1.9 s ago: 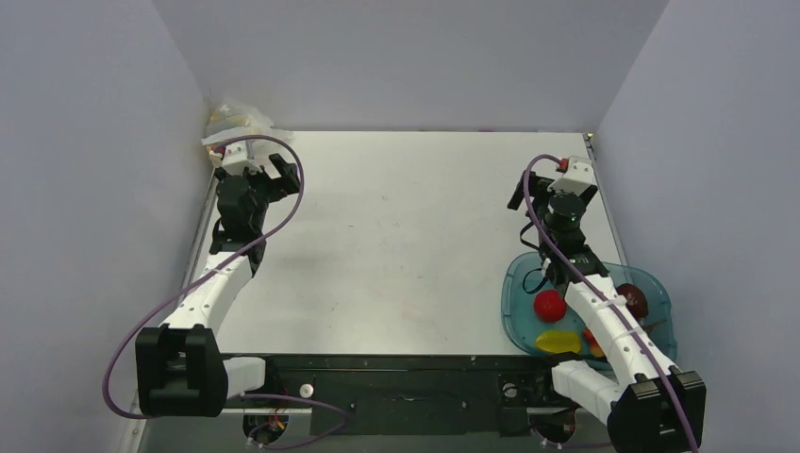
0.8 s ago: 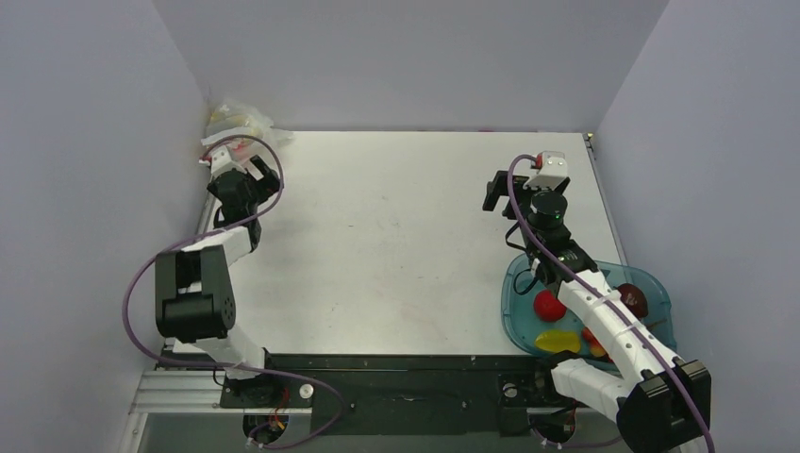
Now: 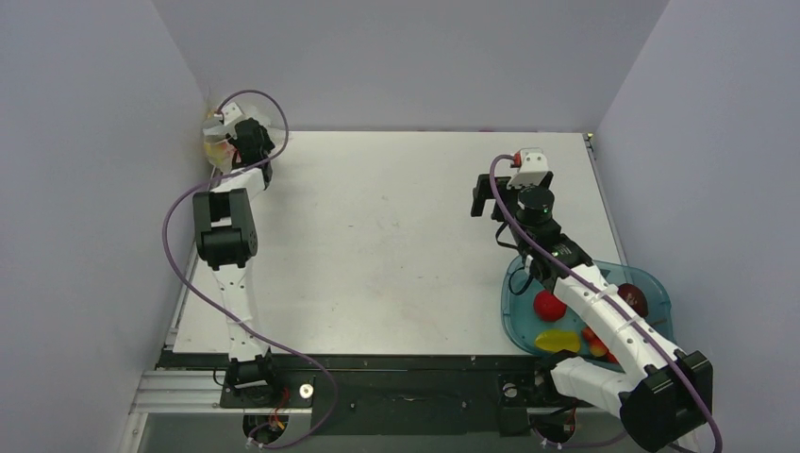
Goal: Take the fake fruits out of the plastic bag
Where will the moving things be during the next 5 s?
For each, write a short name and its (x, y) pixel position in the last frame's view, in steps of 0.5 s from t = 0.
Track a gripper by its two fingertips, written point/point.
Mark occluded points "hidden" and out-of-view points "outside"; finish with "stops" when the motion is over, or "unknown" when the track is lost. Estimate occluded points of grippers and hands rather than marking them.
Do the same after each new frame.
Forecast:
translucent lemon-print plastic bag with fake fruits: (239, 138) (260, 150) (305, 177) (365, 230) (384, 252) (387, 254) (373, 248) (370, 245) stops
robot's left gripper: (253, 142)/(260, 137) (280, 168)/(280, 168) (317, 187)/(317, 187) (373, 240)/(373, 240) (361, 254)/(377, 254) (380, 270)/(396, 271) (396, 276)/(413, 281) (379, 270)/(399, 274) (380, 270)/(380, 270) (374, 262)/(374, 262) (384, 261)/(384, 261)
robot's right gripper: (474, 189)/(512, 188) (476, 188)/(514, 186) (480, 186)/(519, 185) (476, 187)/(515, 185) (453, 196)/(490, 188) (406, 233)/(432, 209) (397, 237)/(419, 215) (393, 232)/(413, 217) (394, 235)/(412, 222) (390, 242)/(407, 228) (382, 246)/(399, 232)

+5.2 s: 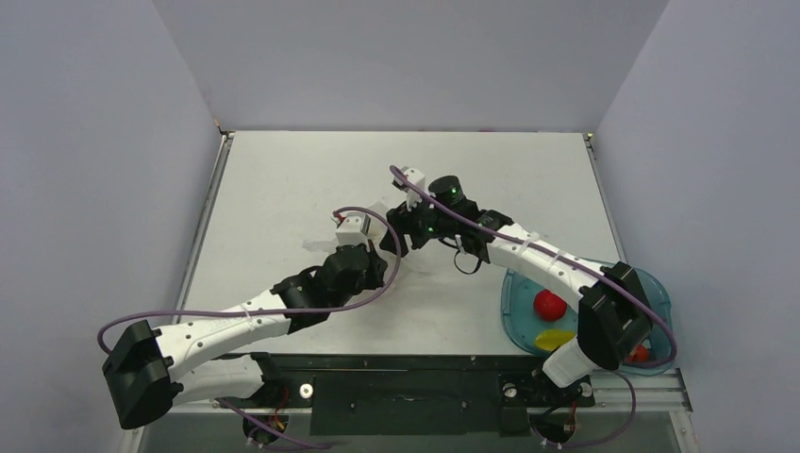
translucent lemon-print plastic bag with fake fruits: (368, 245) (369, 247) (398, 243) (397, 245) (395, 247) (395, 247) (394, 247) (388, 245) (385, 243) (381, 241) (379, 228)
robot's left gripper: (386, 262)/(386, 262) (383, 258)/(383, 258) (362, 258)/(362, 258) (355, 263)/(363, 264) (375, 205)/(389, 207) (383, 225)/(384, 225) (347, 232)/(347, 232) (359, 213)/(359, 213) (355, 212)/(355, 212) (353, 214)/(353, 214) (334, 206)/(334, 206)
robot's right gripper: (380, 245)/(394, 234) (386, 235)/(386, 235) (436, 201)/(436, 201) (432, 201)/(432, 201) (429, 201)/(429, 201) (427, 202)/(427, 202) (438, 197)/(438, 197) (435, 212)/(453, 210) (427, 221)/(451, 214) (391, 227)/(421, 224) (442, 178)/(442, 178)

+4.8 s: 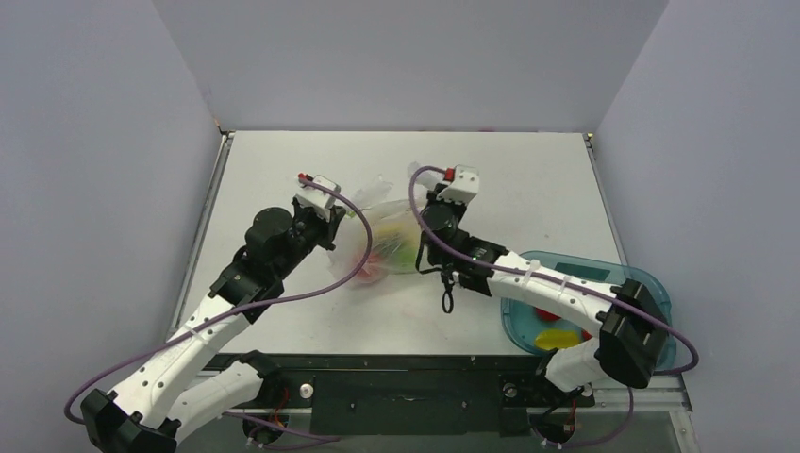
translucent lemon-print plastic bag with fake fruits: (380, 238) (376, 207) (360, 218) (384, 225) (381, 230) (379, 230) (380, 230) (389, 205) (399, 175) (407, 172) (396, 241)
robot's left gripper: (343, 209)/(343, 209) (311, 203)/(311, 203) (336, 208)/(336, 208) (334, 206)/(351, 217) (373, 214)/(389, 229) (388, 221)/(407, 238) (374, 207)/(377, 209) (268, 158)/(268, 158) (248, 150)/(248, 150) (329, 187)/(342, 187) (324, 225)/(336, 228)
robot's right gripper: (434, 194)/(434, 194) (398, 126)/(398, 126) (415, 186)/(418, 187) (429, 192)/(430, 192) (424, 201)/(425, 201) (421, 201)/(423, 201) (423, 204)/(424, 205) (415, 149)/(415, 149) (394, 102)/(394, 102) (406, 168)/(406, 168) (361, 188)/(361, 189)

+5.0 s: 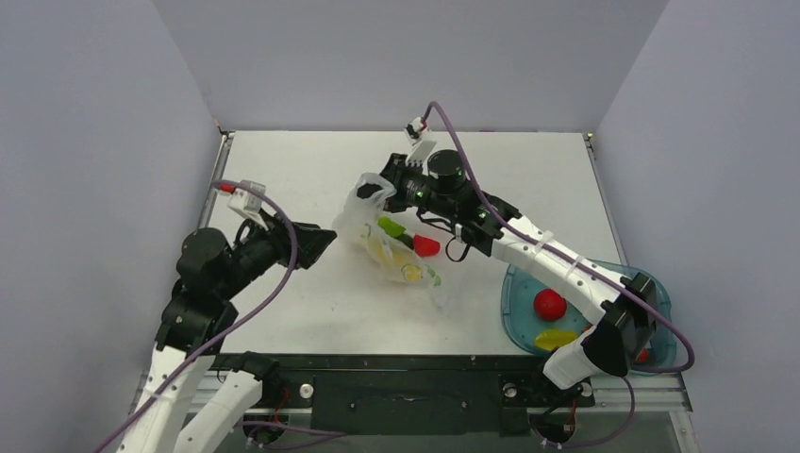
translucent lemon-print plastic bag with fake fruits: (395, 248) (364, 307) (366, 310) (381, 287) (352, 234) (340, 241) (342, 248) (347, 250) (353, 250) (359, 247) (358, 232)
robot's left gripper: (321, 226)/(334, 230) (324, 246)/(336, 247) (364, 230)/(380, 236) (350, 188)/(350, 188) (358, 176)/(358, 176) (347, 196)/(347, 196) (329, 199)/(329, 199) (328, 260)/(328, 260) (316, 225)/(316, 225) (322, 139)/(322, 139) (283, 194)/(293, 190)
robot's right gripper: (358, 191)/(358, 191) (354, 214)/(365, 212) (358, 212)/(375, 209) (415, 216)/(439, 214) (398, 238)/(418, 231) (366, 235)/(392, 228) (405, 233)/(407, 232) (419, 243)/(419, 243) (419, 216)/(419, 216) (427, 217)/(427, 217) (391, 250)/(391, 250)

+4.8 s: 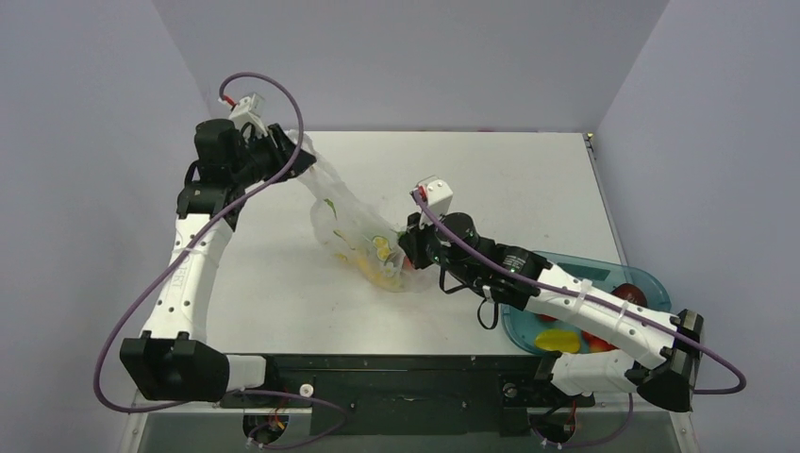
translucent lemon-print plastic bag with fake fruits: (359, 231) (358, 234) (358, 234) (359, 234) (366, 234) (373, 238) (371, 244) (373, 238) (370, 221) (362, 210) (360, 207)
robot's left gripper: (304, 160)/(312, 158) (267, 225)/(286, 215) (346, 262)/(363, 247) (345, 242)/(357, 224) (348, 227)/(348, 227) (348, 227)/(348, 227) (350, 245)/(350, 245) (340, 245)/(340, 245) (301, 231)/(301, 231) (307, 237)/(316, 234) (297, 224)/(308, 217)
robot's right gripper: (398, 239)/(398, 239) (385, 247)/(385, 247) (383, 248)/(383, 248) (380, 254)/(380, 254) (376, 267)/(392, 259) (385, 215)/(411, 206) (361, 234)/(387, 222) (389, 223)/(389, 223) (432, 154)/(432, 154) (405, 174)/(422, 171) (422, 153)/(454, 163)

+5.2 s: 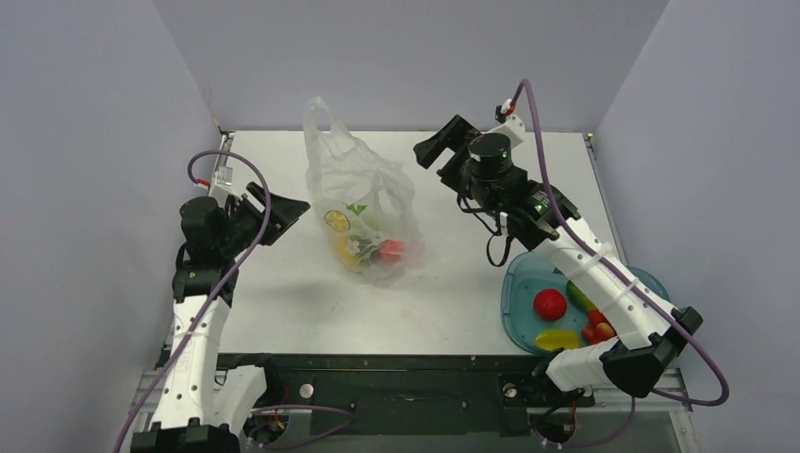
translucent lemon-print plastic bag with fake fruits: (361, 206) (360, 209) (357, 215) (352, 220) (361, 211) (347, 226) (339, 235) (335, 241) (336, 244) (334, 239) (329, 235)
robot's left gripper: (297, 216)/(306, 205) (294, 212)/(306, 203) (319, 197)/(336, 194) (337, 198)/(338, 198) (329, 183)/(333, 178) (316, 237)/(326, 231) (324, 261)/(333, 253) (337, 266)/(337, 266) (337, 279)/(337, 279) stops
robot's right gripper: (415, 148)/(442, 169) (380, 212)/(392, 221) (396, 229)/(396, 229) (381, 253)/(381, 253) (390, 253)/(390, 253) (386, 267)/(386, 267) (375, 274)/(375, 274) (385, 275)/(386, 274) (373, 265)/(395, 257) (327, 253)/(330, 252) (336, 235)/(339, 234)

